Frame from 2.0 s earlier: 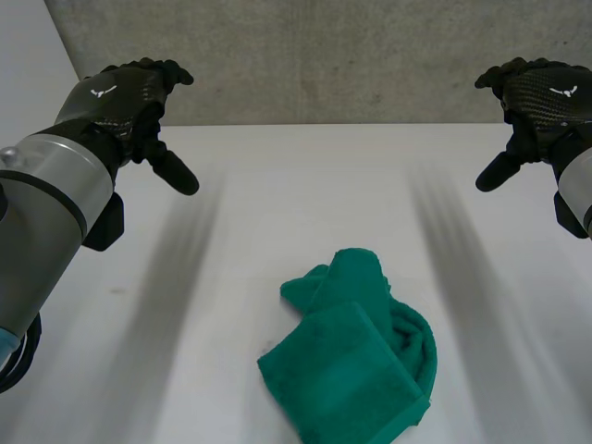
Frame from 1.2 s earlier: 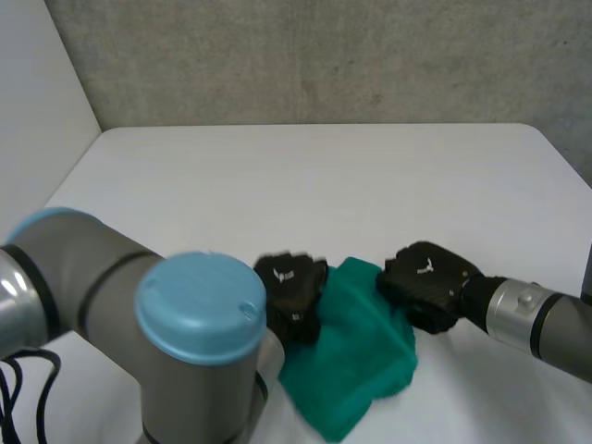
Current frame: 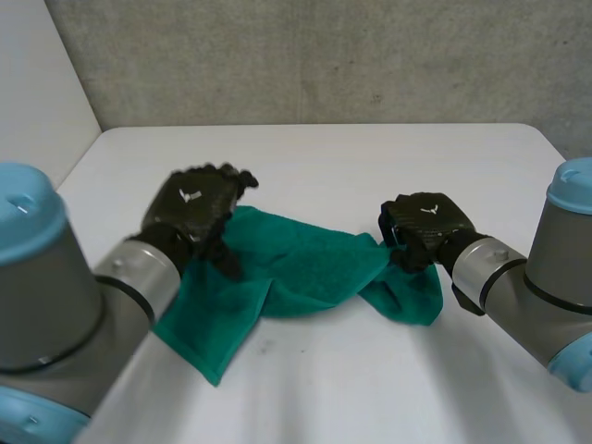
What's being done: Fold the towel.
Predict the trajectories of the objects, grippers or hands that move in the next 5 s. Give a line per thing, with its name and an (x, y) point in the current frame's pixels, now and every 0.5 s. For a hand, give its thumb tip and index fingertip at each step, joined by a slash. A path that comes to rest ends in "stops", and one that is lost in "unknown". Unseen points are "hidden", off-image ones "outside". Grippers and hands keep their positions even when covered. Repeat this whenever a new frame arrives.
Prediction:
green towel: (291, 277) (291, 277) (300, 266) (290, 261) (281, 255) (298, 233) (333, 200) (368, 166) (364, 176) (348, 213) (337, 257)
left robot hand: (237, 276)/(254, 184) (257, 343)/(256, 266) (209, 297)/(201, 250) (183, 259)/(183, 211) (157, 221)/(164, 173) (137, 181)/(147, 131) (122, 139)/(131, 86) (107, 98)/(115, 42) (216, 200)/(239, 115) (275, 212)/(289, 189) (173, 217)/(192, 182)
right robot hand: (395, 257)/(388, 241) (400, 265)/(390, 250) (400, 265)/(390, 250) (402, 259)/(389, 241) (404, 253)/(387, 232) (425, 214)/(407, 188) (459, 152)/(441, 121) (492, 91)/(475, 54) (431, 102)/(410, 72) (432, 57)/(412, 42) (460, 195)/(442, 176)

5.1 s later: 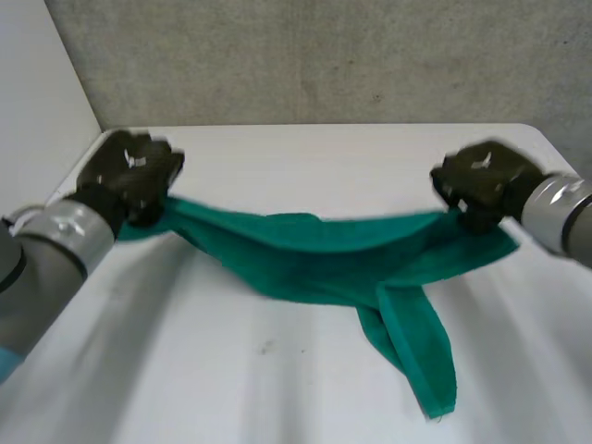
green towel: (335, 266) (287, 95) (281, 188) (287, 223) (288, 222) (297, 232) (314, 252) (326, 241) (326, 249) (326, 249) (353, 252)
left robot hand: (153, 218)/(173, 180) outside (154, 253)/(167, 220) (154, 255)/(169, 219) (147, 263)/(159, 225) (119, 290)/(136, 249) (123, 282)/(147, 247) (182, 201)/(191, 179) (170, 213)/(202, 151) (167, 272)/(193, 192) (164, 271)/(188, 191)
right robot hand: (465, 222)/(448, 203) outside (423, 268)/(399, 228) (427, 282)/(416, 248) (444, 262)/(437, 247) (489, 274)/(473, 254) (509, 283)/(482, 254) (475, 216)/(461, 192) (489, 210)/(472, 142) (495, 301)/(478, 241) (497, 229)/(479, 185)

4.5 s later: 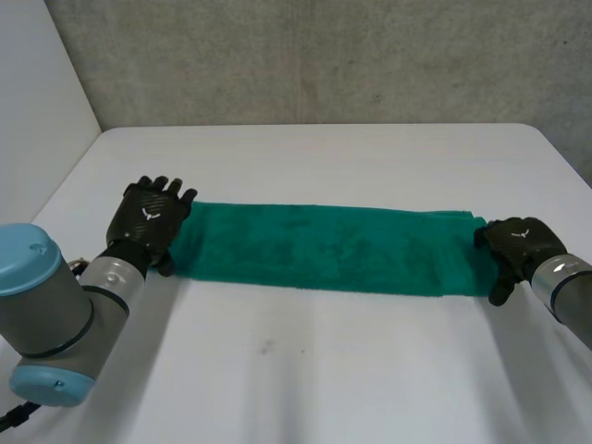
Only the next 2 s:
green towel: (326, 249) (353, 252) (365, 256) (325, 260) (325, 260)
left robot hand: (167, 272)/(193, 192) (164, 271)/(188, 191) (163, 269)/(186, 188) (190, 264)/(218, 184) (285, 268)/(315, 193)
right robot hand: (495, 301)/(478, 241) (497, 229)/(479, 185) (452, 189)/(433, 160) (294, 268)/(276, 241) (415, 323)/(391, 260)

